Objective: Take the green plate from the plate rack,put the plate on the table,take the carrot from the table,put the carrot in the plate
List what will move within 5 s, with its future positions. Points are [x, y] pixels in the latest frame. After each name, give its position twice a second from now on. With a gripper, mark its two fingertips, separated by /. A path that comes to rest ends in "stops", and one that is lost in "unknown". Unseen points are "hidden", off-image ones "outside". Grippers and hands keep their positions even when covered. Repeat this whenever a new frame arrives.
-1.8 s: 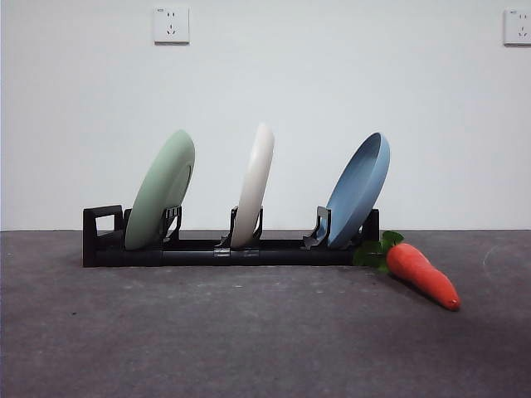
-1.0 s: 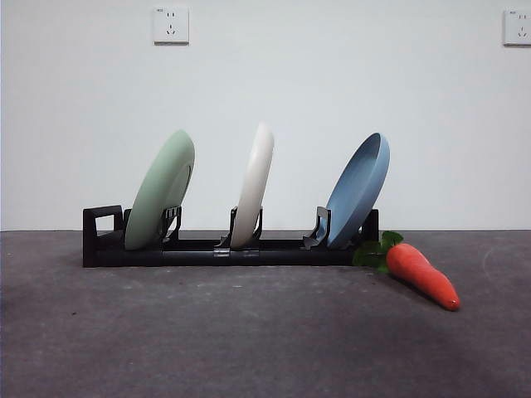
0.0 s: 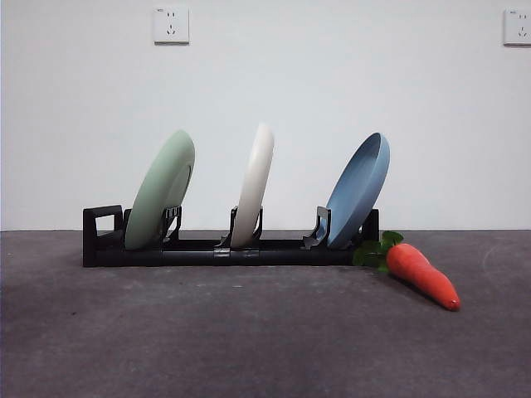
green plate: [161, 190] [161, 190] [161, 190] [161, 190] [162, 188] [167, 143] [156, 53] [180, 182] [208, 277] [212, 292] [212, 294]
left gripper: outside [28, 42]/[0, 62] [151, 79]/[105, 99] [199, 145]/[153, 154] [187, 159]/[176, 156] [188, 108]/[176, 104] outside [213, 228]/[207, 214] [207, 332]/[212, 281] [314, 243]/[352, 230] [406, 163]/[474, 187]

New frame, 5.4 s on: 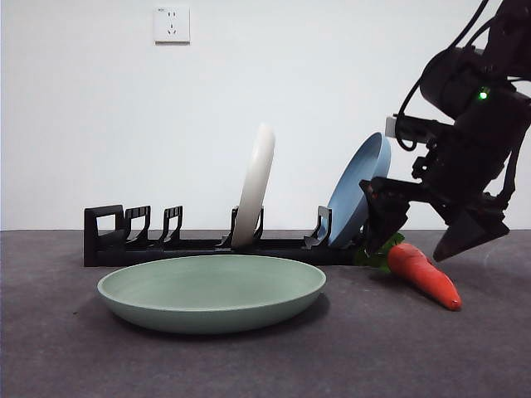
orange carrot with green leaves: [412, 269] [421, 270] [312, 171] [217, 273] [211, 274] stops
left gripper: [368, 255]/[436, 260] [392, 266]/[425, 261] [290, 164]/[324, 166] [199, 270]/[235, 265] [178, 221]/[242, 244] [350, 56]/[407, 92] outside outside outside outside outside

